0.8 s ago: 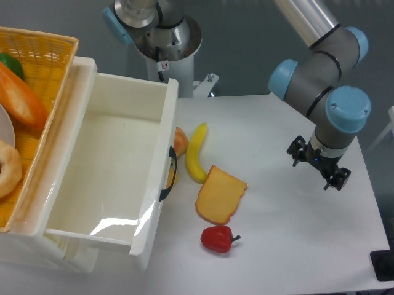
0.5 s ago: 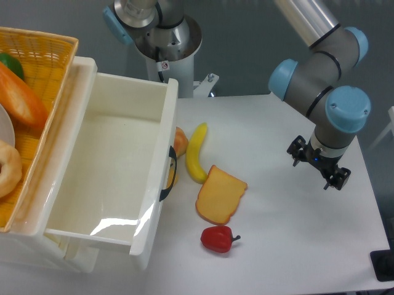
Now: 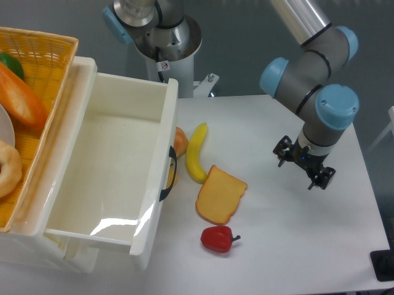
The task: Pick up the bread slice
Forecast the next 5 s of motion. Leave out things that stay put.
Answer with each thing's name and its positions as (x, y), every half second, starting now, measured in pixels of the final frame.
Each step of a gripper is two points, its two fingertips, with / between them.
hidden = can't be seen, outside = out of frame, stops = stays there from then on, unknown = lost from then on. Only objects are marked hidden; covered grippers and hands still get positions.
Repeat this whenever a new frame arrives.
bread slice: (220, 195) (220, 195) (220, 195) (220, 195) (220, 195) (220, 195) (220, 195) (220, 195) (221, 196) (222, 200) (226, 205)
gripper: (309, 185)/(282, 164) (288, 184)/(260, 164) (244, 190)/(217, 172) (232, 187)/(206, 169) (233, 186)/(207, 168) (229, 182)/(204, 164) (230, 181)/(205, 164) (231, 180)/(208, 164) (230, 181)/(210, 167) (222, 175)/(221, 175) (230, 177)/(230, 177)

